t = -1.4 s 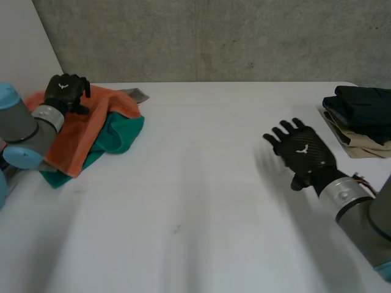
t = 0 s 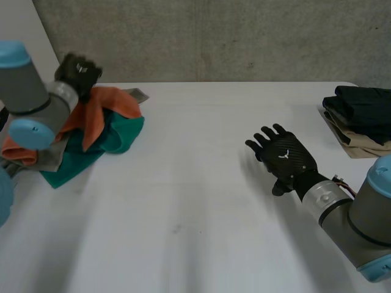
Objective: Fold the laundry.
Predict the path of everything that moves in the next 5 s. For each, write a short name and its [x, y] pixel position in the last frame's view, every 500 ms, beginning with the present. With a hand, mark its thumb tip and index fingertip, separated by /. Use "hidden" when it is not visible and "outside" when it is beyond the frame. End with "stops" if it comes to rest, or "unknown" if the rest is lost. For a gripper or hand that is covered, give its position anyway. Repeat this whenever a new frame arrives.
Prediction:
orange towel: [76, 120] [161, 156] [172, 167] [164, 157] [167, 151] [177, 154] [196, 148] [212, 151] [214, 127] [224, 145] [226, 146]
left robot hand: [87, 100]/[96, 85] [234, 153]/[249, 116] [156, 149]/[176, 102] [92, 164]/[113, 122] [65, 181]/[84, 147] [66, 192]/[84, 164] [69, 160]/[83, 140] [73, 117]/[76, 105] [83, 96]/[84, 85] [103, 119]/[104, 109] [101, 114]/[101, 103]
right robot hand: [275, 192]/[246, 142] [301, 170]/[287, 117] [286, 208]/[264, 154] [280, 178]/[266, 147] [281, 138]/[276, 126] [282, 128]/[278, 116] [299, 119]/[294, 108] [325, 126]/[317, 117] [321, 123]/[313, 113] [312, 165]/[297, 123] [313, 192]/[297, 159]

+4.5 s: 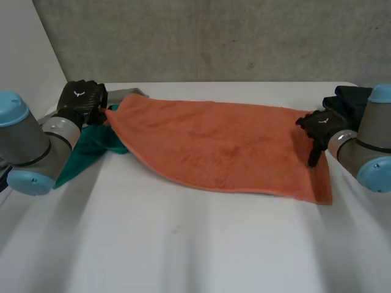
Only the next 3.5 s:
orange towel: [224, 145] [226, 146] [227, 146] [226, 147] [225, 147] [225, 163] [225, 179] [225, 195]
left robot hand: [103, 119]/[104, 109] [101, 114]/[101, 103] [99, 114]/[98, 103] [97, 122]/[96, 111] [95, 130]/[95, 119] [89, 163]/[92, 151] [84, 195]/[90, 183] [78, 228]/[87, 215]
right robot hand: [312, 165]/[297, 123] [313, 192]/[297, 159] [317, 204]/[299, 178] [323, 195]/[306, 172] [329, 186]/[312, 166] [343, 201]/[321, 180] [356, 216]/[329, 195] [370, 231]/[337, 209]

